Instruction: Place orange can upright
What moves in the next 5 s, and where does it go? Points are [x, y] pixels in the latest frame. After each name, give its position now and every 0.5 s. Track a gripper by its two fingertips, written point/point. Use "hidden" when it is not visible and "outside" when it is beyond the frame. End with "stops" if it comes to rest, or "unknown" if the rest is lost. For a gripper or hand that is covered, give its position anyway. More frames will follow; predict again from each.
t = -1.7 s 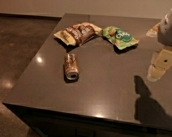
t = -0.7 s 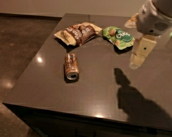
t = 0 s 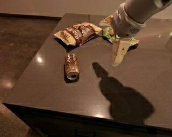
robot gripper: [100, 24]/[114, 66] [88, 27]/[110, 65] [79, 32]/[108, 65] [71, 38]/[108, 65] [63, 49]/[106, 65] [59, 57]/[103, 67] [56, 63]/[100, 69] [53, 66]/[97, 69] [52, 67]/[95, 70] [62, 70]/[86, 71] [65, 71]/[83, 72]

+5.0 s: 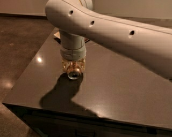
orange can: [74, 67] [74, 60] [75, 56] [76, 53] [77, 49] [78, 48] [78, 48] [78, 48] [79, 48] stops
robot gripper: [65, 71]/[83, 72] [65, 65]/[82, 67] [66, 57]/[81, 63] [68, 49]/[79, 60] [70, 41]/[77, 56] [72, 42]/[76, 53] [73, 42]/[74, 51] [75, 41]/[73, 49] [77, 41]/[74, 49] [78, 42]/[75, 49] [78, 42]/[76, 49]

